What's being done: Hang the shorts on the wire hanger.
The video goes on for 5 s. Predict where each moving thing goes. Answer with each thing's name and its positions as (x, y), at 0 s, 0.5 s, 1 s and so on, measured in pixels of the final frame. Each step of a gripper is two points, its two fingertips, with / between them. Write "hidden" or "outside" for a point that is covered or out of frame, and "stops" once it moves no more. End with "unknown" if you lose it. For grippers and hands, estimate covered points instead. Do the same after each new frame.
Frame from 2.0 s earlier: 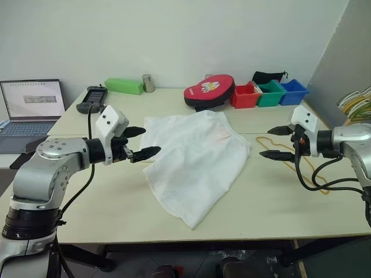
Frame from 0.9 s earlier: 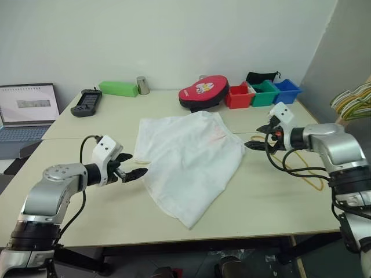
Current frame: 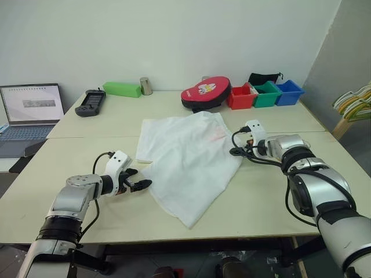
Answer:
white shorts: (189, 160) (190, 160) (193, 160) (198, 160) (198, 160) (195, 160) (194, 160) (197, 160) (198, 160) (196, 160) (194, 157)
yellow wire hanger: (294, 156) (293, 156) (292, 156) (290, 155) (282, 153) (278, 152) (280, 151) (284, 152) (285, 151) (282, 150) (280, 150)
left gripper: (139, 171)/(152, 182) (145, 172)/(154, 178) (150, 171)/(155, 175) (156, 167)/(157, 169) (158, 164)/(159, 166) (150, 156)/(157, 168) (146, 154)/(154, 172) (174, 182)/(180, 208) (186, 196)/(191, 225) (186, 200)/(190, 222) (170, 197)/(172, 202)
right gripper: (233, 149)/(229, 152) (237, 154)/(235, 157) (247, 160)/(246, 164) (256, 170)/(254, 173) (257, 176)/(256, 180) (254, 167)/(253, 170) (253, 156)/(252, 161) (260, 152)/(262, 172) (252, 148)/(257, 168) (243, 153)/(250, 167) (245, 166)/(248, 169)

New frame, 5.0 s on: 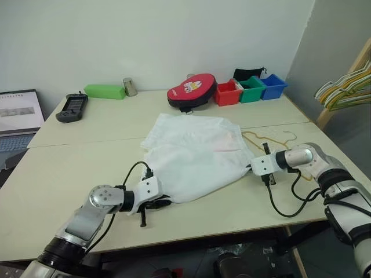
white shorts: (194, 157) (190, 171) (189, 172) (188, 172) (186, 172) (182, 172) stops
yellow wire hanger: (280, 150) (282, 150) (285, 151) (285, 150) (284, 150) (279, 147) (278, 147) (277, 146) (268, 134) (249, 105) (228, 91)
left gripper: (170, 197)/(172, 202) (148, 211)/(148, 215) (146, 210)/(146, 224) (148, 200)/(147, 227) (183, 155)/(189, 180) (219, 145)/(230, 171) (222, 147)/(234, 172) (218, 146)/(230, 170) (202, 127)/(215, 149) (177, 102)/(191, 120) (165, 98)/(180, 115)
right gripper: (245, 166)/(248, 169) (240, 194)/(242, 197) (240, 195)/(244, 208) (249, 176)/(254, 202) (291, 148)/(279, 160) (303, 156)/(291, 162) (302, 163)/(297, 166) (303, 161)/(302, 164) (295, 143)/(295, 148) (281, 106)/(282, 115) (269, 88)/(268, 94)

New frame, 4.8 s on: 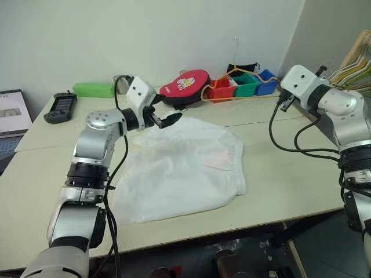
yellow wire hanger: (239, 83) (213, 103) (195, 101) (195, 104) (195, 109) (195, 115) (201, 120) (207, 125) (213, 130) (214, 131) (229, 129)
left gripper: (166, 97)/(183, 114) (163, 99)/(176, 116) (174, 121)/(182, 140) (176, 129)/(179, 139) (177, 133)/(177, 136) (172, 132)/(173, 135) (176, 132)/(176, 135) (179, 132)/(180, 134) (182, 131)/(183, 134) (184, 127)/(185, 135) (179, 117)/(184, 137)
right gripper: (279, 84)/(278, 93) (253, 93)/(253, 97) (241, 89)/(241, 94) (239, 90)/(239, 94) (241, 92)/(241, 96) (250, 108)/(246, 129) (248, 112)/(246, 128) (247, 116)/(247, 128) (246, 122)/(248, 128) (248, 127)/(249, 130) (264, 135)/(264, 137)

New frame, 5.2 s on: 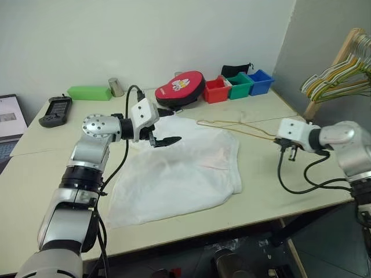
white shorts: (176, 173) (175, 174) (177, 174) (181, 173) (184, 171) (188, 165) (189, 163) (187, 164) (188, 163) (189, 162) (189, 160)
yellow wire hanger: (239, 127) (281, 165) (286, 172) (281, 172) (275, 170) (266, 158) (259, 157) (256, 163) (258, 156) (256, 150) (253, 147)
left gripper: (174, 113)/(182, 138) (185, 139)/(195, 162) (185, 146)/(196, 169) (183, 148)/(194, 170) (181, 149)/(192, 171) (181, 149)/(192, 171) (181, 151)/(191, 174) (179, 162)/(187, 185) (180, 165)/(186, 189) (181, 170)/(184, 196) (182, 171)/(185, 197)
right gripper: (274, 139)/(274, 142) (310, 196)/(309, 199) (310, 208)/(309, 211) (299, 208)/(298, 211) (288, 204)/(287, 207) (272, 189)/(271, 191) (260, 186)/(259, 188) (260, 194)/(259, 197) (261, 184)/(259, 186) (258, 174)/(257, 176) (254, 169)/(253, 172)

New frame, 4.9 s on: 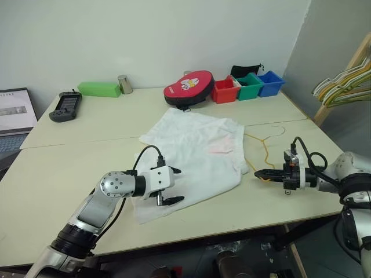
white shorts: (189, 162) (190, 152) (189, 149) (188, 151) (186, 152) (184, 152) (183, 152) (183, 156) (179, 163) stops
yellow wire hanger: (254, 151) (248, 128) (226, 97) (259, 109) (272, 133) (270, 138) (269, 138) (273, 137) (279, 146) (281, 153) (282, 157)
left gripper: (182, 171)/(185, 197) (183, 171)/(186, 197) (177, 163)/(181, 188) (179, 163)/(183, 188) (183, 171)/(186, 196) (181, 182)/(183, 207) (179, 192)/(179, 208) (173, 206)/(172, 213) (160, 217)/(159, 223) (158, 219)/(156, 224) (159, 216)/(158, 221)
right gripper: (255, 173)/(254, 175) (250, 156)/(249, 159) (240, 138)/(239, 140) (266, 145)/(264, 147) (280, 165)/(279, 167) (278, 168)/(277, 170) (277, 167)/(275, 169) (277, 166)/(276, 168) (279, 174)/(278, 176) (287, 182)/(286, 184) (299, 188)/(297, 191)

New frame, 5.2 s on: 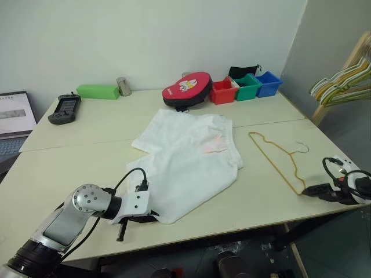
white shorts: (181, 163) (174, 164) (179, 163) (180, 163) (181, 164) (184, 172) (185, 180) (182, 183) (183, 182) (181, 183) (178, 184)
yellow wire hanger: (283, 159) (273, 155) (280, 158) (282, 159) (282, 159) (281, 159) (281, 159) (281, 159) (282, 158) (280, 157) (276, 156)
left gripper: (160, 215)/(158, 220) (162, 214)/(160, 218) (164, 215)/(162, 220) (164, 215)/(163, 220) (162, 217)/(160, 222) (149, 223)/(146, 228) (136, 229)/(133, 235) (129, 235)/(125, 242) (133, 223)/(128, 243) (159, 202)/(157, 228) (191, 176)/(195, 203)
right gripper: (303, 191)/(301, 193) (289, 148)/(282, 170) (244, 151)/(235, 160) (234, 158)/(233, 161) (234, 165)/(233, 167) (240, 183)/(239, 185) (243, 197)/(242, 200) (236, 200)/(235, 202) (241, 202)/(239, 204) (262, 191)/(256, 195) (285, 178)/(274, 183)

